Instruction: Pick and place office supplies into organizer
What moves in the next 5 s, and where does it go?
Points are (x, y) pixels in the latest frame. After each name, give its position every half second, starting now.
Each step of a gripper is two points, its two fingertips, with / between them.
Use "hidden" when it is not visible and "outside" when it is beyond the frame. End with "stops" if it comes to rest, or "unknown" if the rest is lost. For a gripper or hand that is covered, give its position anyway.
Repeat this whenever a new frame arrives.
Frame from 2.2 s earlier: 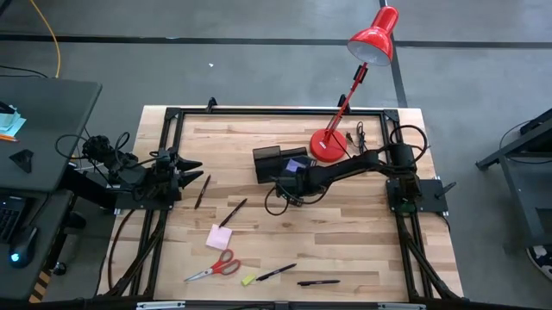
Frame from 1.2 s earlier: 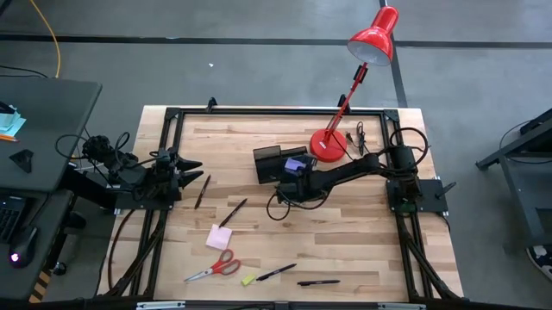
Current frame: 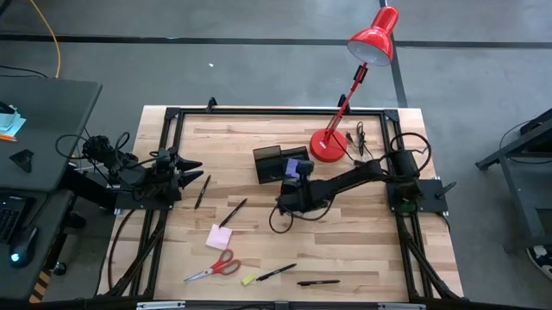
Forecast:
robot's right gripper: (297, 183)/(299, 167) (288, 207)/(295, 189) (273, 241)/(277, 222) (253, 261)/(253, 238) (235, 245)/(240, 225) (221, 247)/(227, 223) (221, 245)/(227, 222) (229, 242)/(237, 219) (239, 275)/(241, 248) outside/(243, 281) (279, 283)/(277, 254)

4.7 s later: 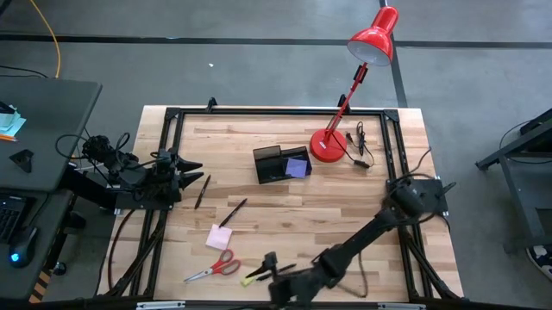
black pen: hidden (318, 282) (318, 282) (318, 282) (318, 282) (318, 282) (318, 281) (318, 278) (316, 279) (309, 273) (298, 261)
robot's right gripper: (252, 307)/(246, 277) (304, 277)/(303, 249) (331, 276)/(328, 250) (326, 289)/(322, 264) (320, 293)/(317, 270) (317, 289)/(315, 267) (316, 285)/(315, 265) (316, 276)/(316, 267) (314, 275)/(314, 273) (306, 271)/(306, 269) (295, 260)/(295, 258)

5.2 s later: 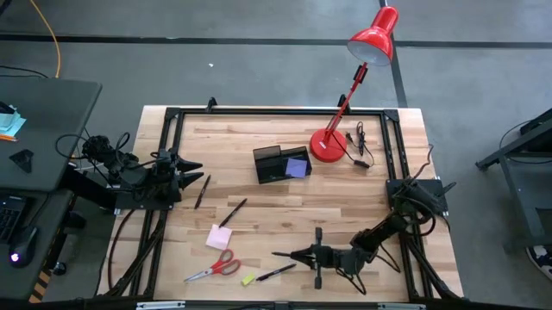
black pen: (293, 257) (285, 240) (279, 228) (276, 223) (276, 220) (276, 223) (271, 224) (262, 224) (256, 222) stops
robot's left gripper: (203, 166)/(204, 173) (199, 154)/(202, 161) (197, 148)/(200, 155) (212, 164)/(216, 171) (234, 188)/(236, 197) (247, 214)/(245, 225) (249, 214)/(246, 233) (249, 213)/(246, 229) (249, 215)/(247, 227) (248, 218)/(247, 224) (248, 221)/(247, 223)
robot's right gripper: (291, 257)/(291, 256) (282, 241)/(282, 240) (275, 226)/(275, 225) (273, 224)/(273, 223) (273, 220)/(273, 219) (273, 223)/(273, 222) (272, 225)/(272, 224) (257, 225)/(257, 223) (254, 222)/(254, 221) stops

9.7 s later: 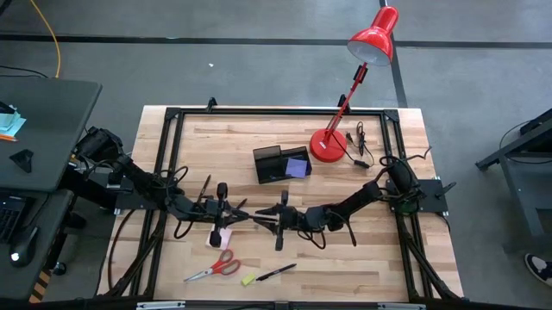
black pen: (256, 218) (256, 213) (255, 208) (256, 192) (257, 175) (258, 158) (256, 156) (255, 147) hidden hidden hidden
robot's left gripper: (248, 216)/(248, 217) (249, 211)/(249, 213) (248, 207)/(248, 209) (250, 196)/(250, 197) (255, 173)/(255, 175) (256, 157)/(257, 159) (258, 155)/(259, 157) (256, 151)/(258, 155) (263, 158)/(265, 162) (268, 200)/(268, 205) (253, 215)/(252, 220)
robot's right gripper: (253, 219)/(255, 212) (260, 222)/(262, 214) (268, 234)/(271, 226) (280, 233)/(284, 225) (281, 231)/(286, 224) (281, 231)/(286, 224) (281, 231)/(286, 224) (281, 231)/(286, 223) (281, 229)/(285, 222) (277, 237)/(281, 229) (275, 259)/(274, 255)

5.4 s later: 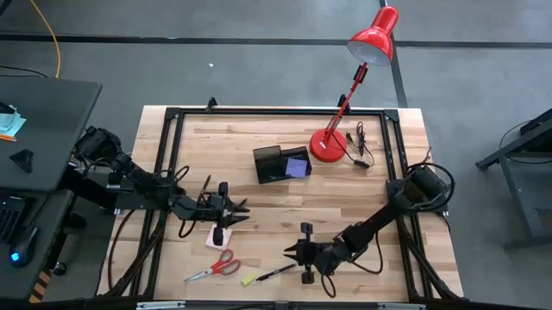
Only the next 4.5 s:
black pen: (276, 272) (276, 272) (276, 272) (276, 272) (276, 272) (276, 272) (276, 272) (276, 271) (274, 266) (272, 261)
robot's right gripper: (284, 255)/(284, 252) (284, 273)/(283, 267) (293, 279)/(290, 275) (310, 249)/(309, 245) (304, 256)/(302, 252) (293, 268)/(290, 260) (287, 275)/(284, 266) (286, 269)/(285, 263) (288, 267)/(287, 262) (284, 261)/(284, 260)

